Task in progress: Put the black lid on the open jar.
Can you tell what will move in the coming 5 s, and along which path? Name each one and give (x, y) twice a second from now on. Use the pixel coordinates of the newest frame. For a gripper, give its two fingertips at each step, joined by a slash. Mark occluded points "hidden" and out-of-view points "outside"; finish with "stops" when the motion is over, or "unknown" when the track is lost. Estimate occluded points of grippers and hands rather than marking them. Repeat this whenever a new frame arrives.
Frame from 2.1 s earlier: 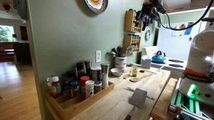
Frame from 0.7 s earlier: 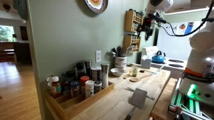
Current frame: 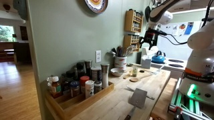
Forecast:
gripper: (149, 50)/(141, 49) (149, 55)/(140, 54) (149, 61)/(140, 60) (149, 64)/(141, 63) (146, 65)/(138, 64) (148, 68)/(140, 66) (148, 68)/(140, 66) (148, 69)/(140, 68) (147, 70)/(139, 69) (146, 72)/(140, 71) (145, 72)/(140, 71)

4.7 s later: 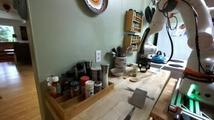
black lid: (142, 71) (143, 70) (142, 68) (139, 63) (138, 63) (137, 63) (137, 66) stops
gripper: (145, 72)/(141, 71) (145, 71)/(140, 71) (146, 69)/(141, 68) (143, 63)/(138, 63) (141, 62)/(136, 62) (139, 63)/(135, 63) (139, 66)/(135, 66) (140, 67)/(135, 67) (138, 66)/(134, 66) stops

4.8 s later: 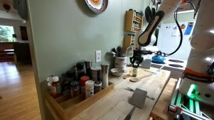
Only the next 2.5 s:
gripper: (138, 67)/(133, 67) (137, 67)/(133, 67) (139, 67)/(132, 68) (139, 66)/(132, 66) (145, 58)/(138, 59) (150, 52)/(146, 53)

